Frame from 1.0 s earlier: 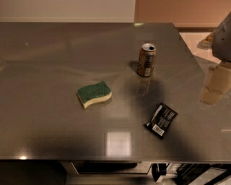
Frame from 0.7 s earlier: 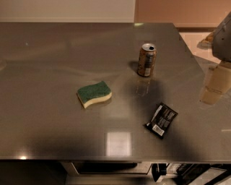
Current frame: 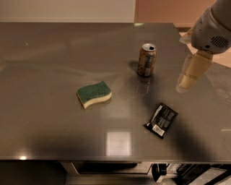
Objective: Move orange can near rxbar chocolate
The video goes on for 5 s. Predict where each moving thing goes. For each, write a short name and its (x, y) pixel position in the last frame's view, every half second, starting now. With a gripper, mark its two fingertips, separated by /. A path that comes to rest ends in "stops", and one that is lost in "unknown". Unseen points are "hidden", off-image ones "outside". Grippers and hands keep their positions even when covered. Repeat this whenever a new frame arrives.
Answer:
orange can: (147, 60) (147, 60) (147, 60) (147, 60) (147, 60) (147, 60) (148, 60) (148, 65) (149, 71) (148, 79) (147, 87)
robot gripper: (181, 90)/(181, 40) (167, 80)/(171, 38) (158, 73)/(165, 37) (151, 69)/(160, 37) (145, 67)/(156, 38) (144, 64)/(151, 45) (145, 61)/(149, 49) (147, 65)/(150, 52) (148, 72)/(151, 57) (147, 81)/(149, 63) (147, 89)/(148, 69)

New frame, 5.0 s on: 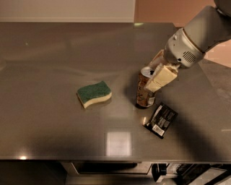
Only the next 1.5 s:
robot gripper: (147, 89)/(148, 69) (147, 91)/(148, 72) (147, 94)/(149, 74) (147, 95)/(149, 75)

